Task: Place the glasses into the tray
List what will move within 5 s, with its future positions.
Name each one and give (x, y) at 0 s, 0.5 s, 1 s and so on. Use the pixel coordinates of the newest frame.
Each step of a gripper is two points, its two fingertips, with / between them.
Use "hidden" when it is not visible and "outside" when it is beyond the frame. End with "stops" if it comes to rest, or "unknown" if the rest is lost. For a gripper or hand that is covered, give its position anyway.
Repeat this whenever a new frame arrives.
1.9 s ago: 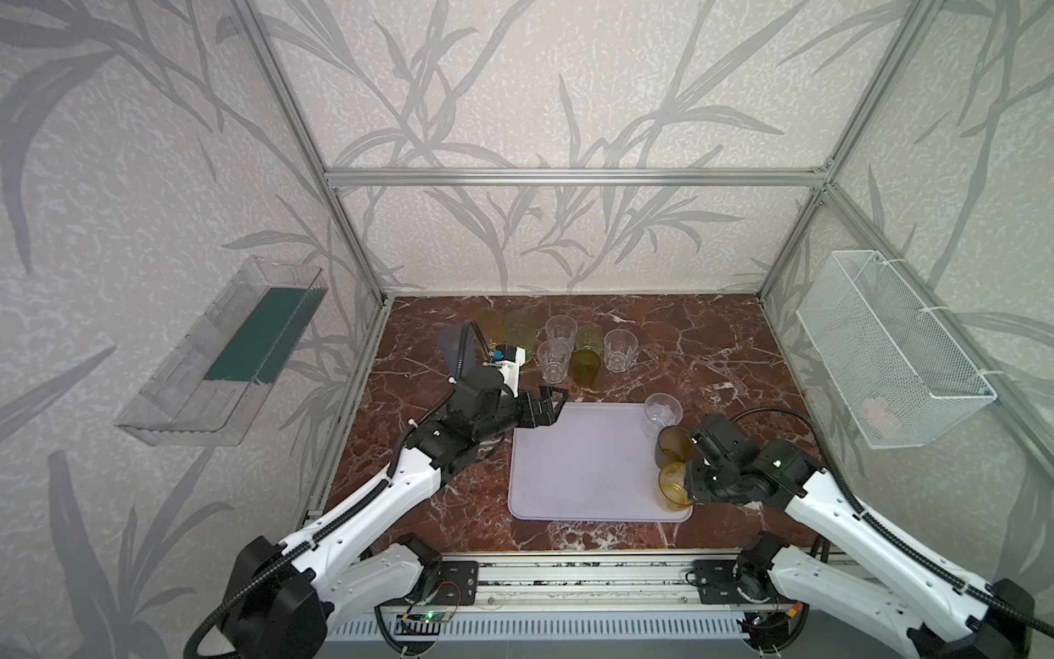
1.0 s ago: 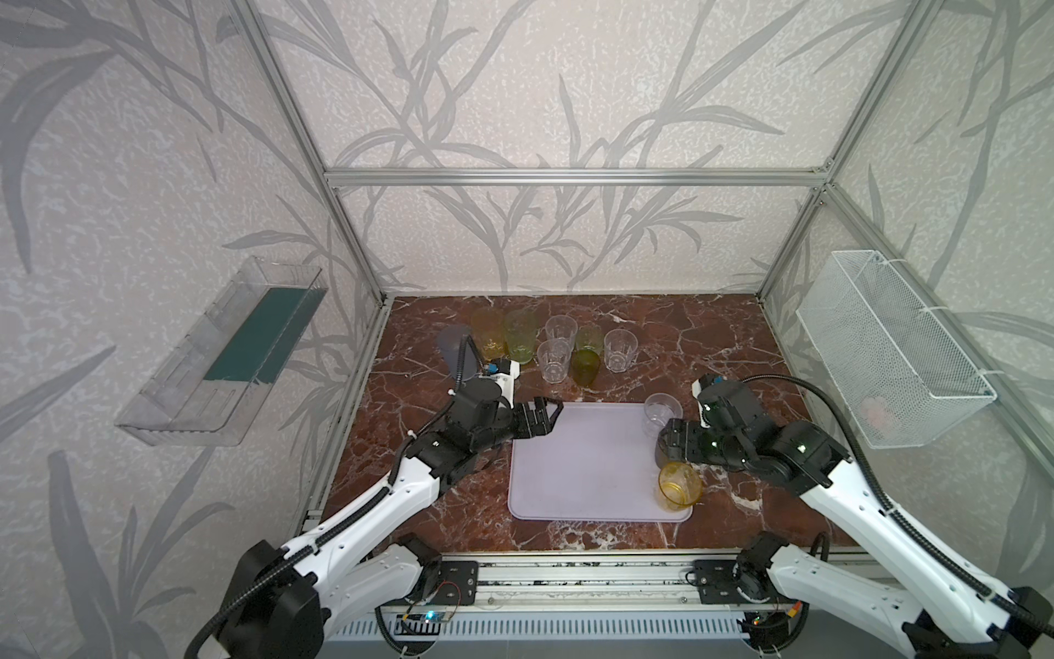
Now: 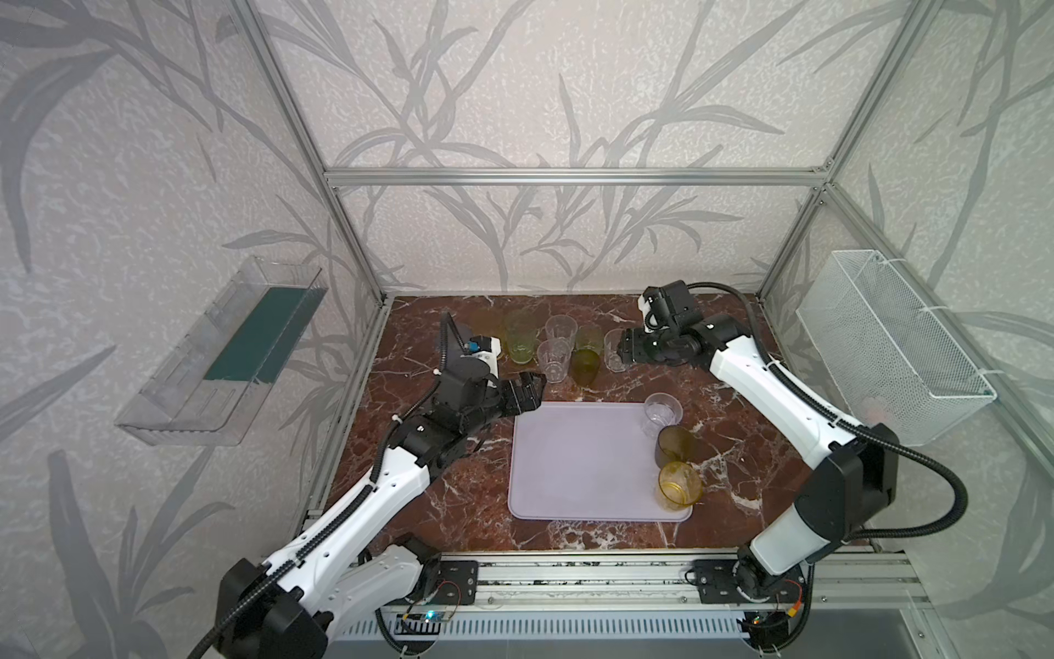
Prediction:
clear glass: (619, 349) (619, 349) (619, 349) (619, 349) (619, 349) (620, 350) (622, 353) (627, 356) (633, 356) (628, 377) (624, 400)
robot's left gripper: (508, 385)/(544, 378) (525, 370)/(560, 361) (530, 369)/(565, 360) (531, 370)/(566, 361) (530, 371)/(564, 362) (528, 376)/(562, 367) (526, 378)/(559, 369) (524, 378)/(559, 369) (518, 376)/(554, 369) (517, 380)/(552, 372) (514, 385)/(549, 379)
robot's right gripper: (618, 349)/(649, 350) (633, 338)/(652, 340) (629, 335)/(643, 337) (631, 339)/(642, 340) (634, 343)/(640, 343) (635, 342)/(640, 342) (637, 345)/(641, 345) (643, 349)/(646, 349) (659, 352)/(662, 352) (648, 373)/(652, 373) (644, 398)/(648, 398)

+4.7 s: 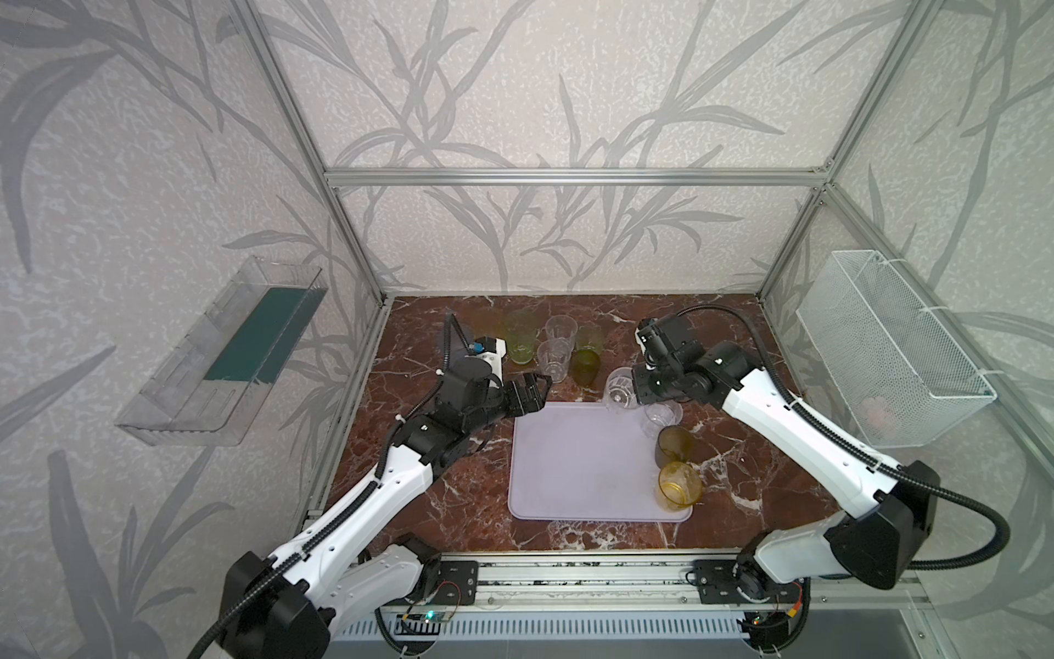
clear glass: (622, 389) (626, 410) (619, 417) stops
robot's left gripper: (515, 387)/(550, 380) (513, 387)/(548, 380) (512, 391)/(547, 384) (512, 392)/(547, 385) (512, 394)/(547, 386) (512, 394)/(548, 387) (517, 379)/(553, 370) (544, 374)/(571, 369) (564, 375)/(585, 372) (568, 367)/(585, 364) (569, 368)/(584, 366)
robot's right gripper: (642, 384)/(645, 383) (644, 405)/(648, 404) (635, 412)/(638, 411) (633, 414)/(636, 413) (629, 409)/(641, 407) (604, 402)/(636, 396) (608, 386)/(651, 381) (626, 409)/(666, 405) (636, 423)/(674, 420) (638, 423)/(676, 420) (643, 427)/(682, 425)

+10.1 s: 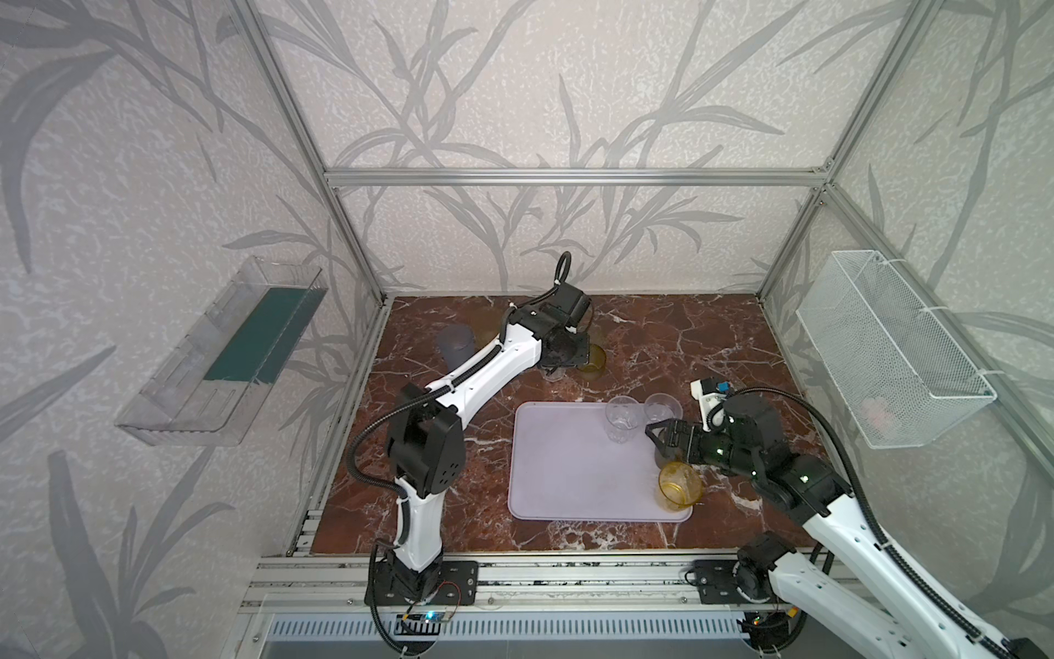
small amber glass: (590, 359) (580, 364) (574, 400) (585, 425) (601, 432) (613, 438) (621, 445) stops
robot's left gripper: (576, 358)/(577, 358) (562, 363)/(563, 363) (551, 394)/(552, 394) (565, 421)/(566, 421) (585, 425)/(586, 426) (597, 431)/(598, 431) (605, 436)/(607, 437) (604, 437)/(619, 442) (589, 424)/(632, 436) (546, 395)/(590, 403) (515, 400)/(556, 402)
robot's right gripper: (647, 429)/(681, 432) (644, 429)/(674, 431) (644, 435)/(672, 438) (649, 441)/(676, 444) (652, 444)/(679, 447) (656, 447)/(684, 451) (658, 447)/(686, 450) (660, 449)/(688, 452) (661, 450)/(689, 455) (661, 437)/(688, 443) (633, 393)/(664, 403)

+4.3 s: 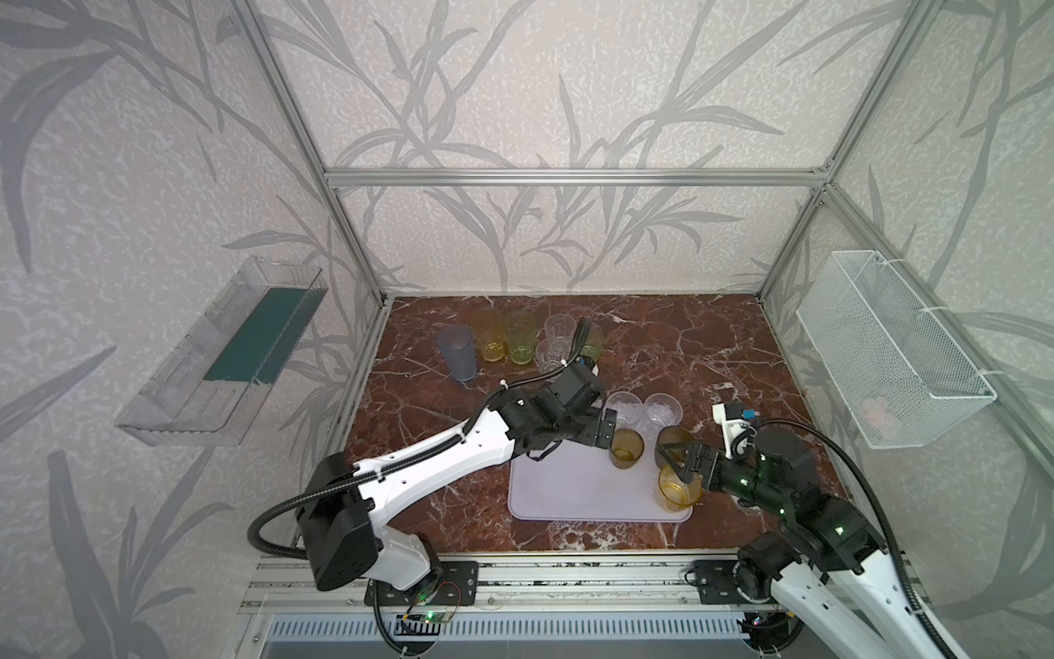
short green glass: (588, 344) (588, 344) (588, 344) (588, 344) (588, 344) (588, 344) (588, 344) (589, 345) (591, 347) (596, 348) (611, 347)
robot's left gripper: (569, 413)/(613, 424) (514, 390)/(557, 391) (516, 412)/(555, 413) (508, 416)/(547, 418) (508, 410)/(547, 415) stops
robot's right gripper: (660, 448)/(688, 454) (644, 417)/(675, 427) (613, 370)/(648, 377) (588, 351)/(625, 353) (578, 347)/(608, 346) (589, 332)/(606, 332) (591, 334)/(607, 333) (600, 339)/(606, 339) (604, 339)/(606, 339) (611, 343)/(613, 343) (627, 337)/(629, 337)

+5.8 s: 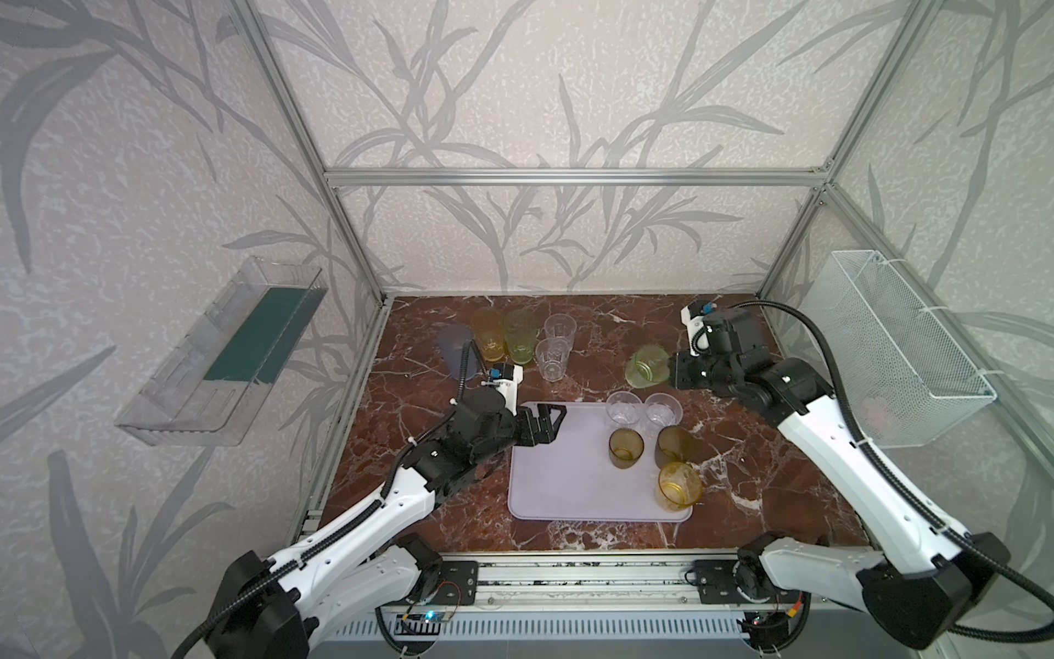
short green glass: (647, 366) (661, 402) (664, 433) (651, 457) (634, 469) (628, 475) (625, 480) (623, 484) stops
robot's right gripper: (669, 362)/(671, 362) (685, 399)/(687, 399) (684, 427)/(686, 427) (672, 452)/(674, 452) (648, 460)/(651, 460) (648, 468)/(650, 467) (641, 471)/(644, 471) (640, 476)/(642, 475) (630, 482)/(647, 477) (608, 476)/(643, 467) (609, 463)/(651, 450)

